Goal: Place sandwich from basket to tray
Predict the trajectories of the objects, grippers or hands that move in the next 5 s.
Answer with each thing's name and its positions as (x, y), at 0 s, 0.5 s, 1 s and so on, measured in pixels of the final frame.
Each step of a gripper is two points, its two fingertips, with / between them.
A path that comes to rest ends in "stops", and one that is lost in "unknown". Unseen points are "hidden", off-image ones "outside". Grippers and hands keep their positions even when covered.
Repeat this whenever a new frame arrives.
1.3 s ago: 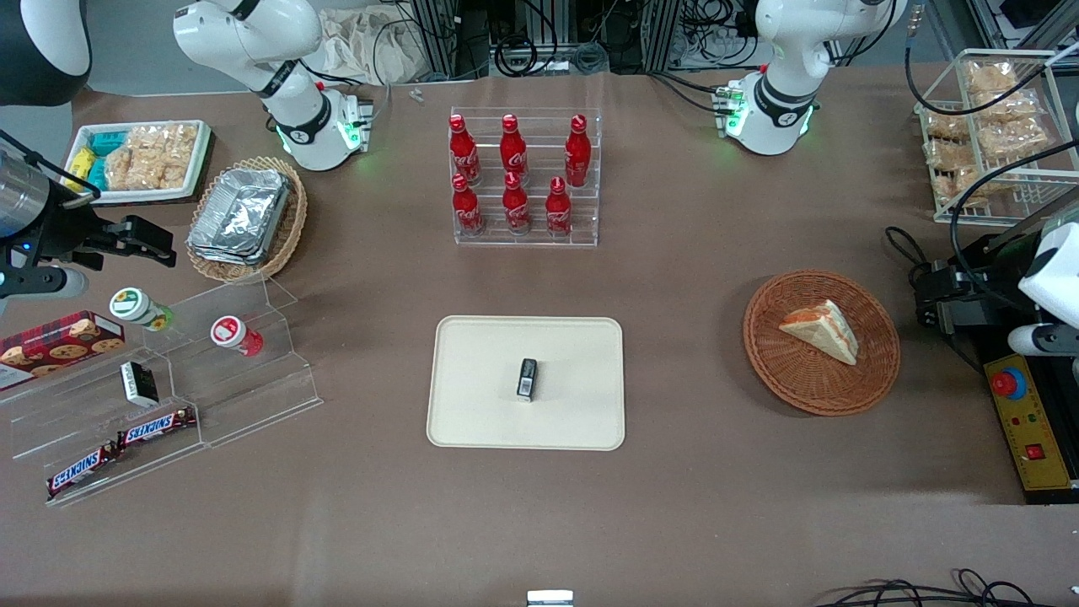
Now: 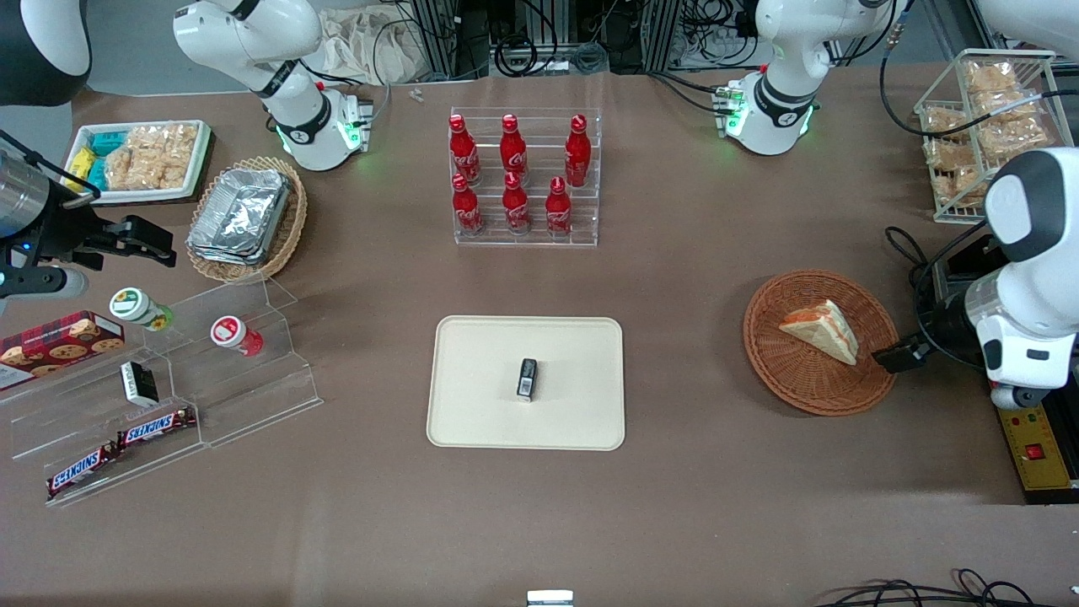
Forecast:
triangular sandwich: (823, 329) (823, 329) (823, 329) (823, 329) (820, 330) (834, 334) hidden hidden hidden hidden (602, 371)
gripper: (885, 367)/(924, 333) (854, 375)/(876, 333) (828, 351)/(845, 311) (831, 342)/(847, 303) (818, 345)/(826, 324) (835, 346)/(841, 331) (837, 338)/(845, 329) (694, 331)/(705, 328) (608, 363)/(618, 363) (593, 361)/(613, 361) (602, 381)/(652, 378)

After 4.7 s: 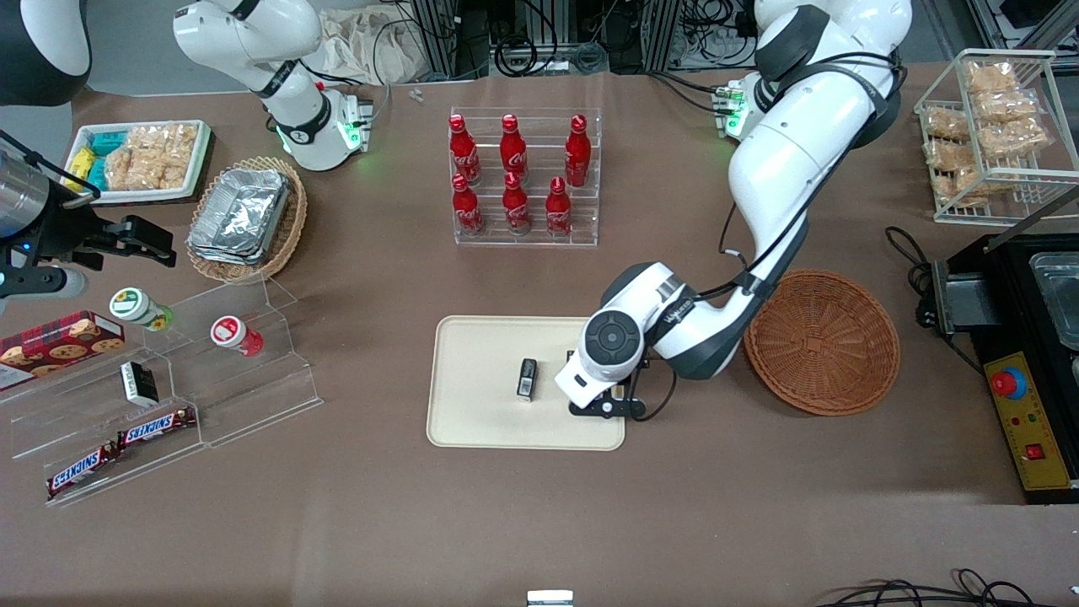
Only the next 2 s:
gripper: (589, 367)/(621, 367) (640, 379)/(693, 373) (804, 353)/(867, 345) (925, 333)/(990, 322) (891, 317)/(955, 309)

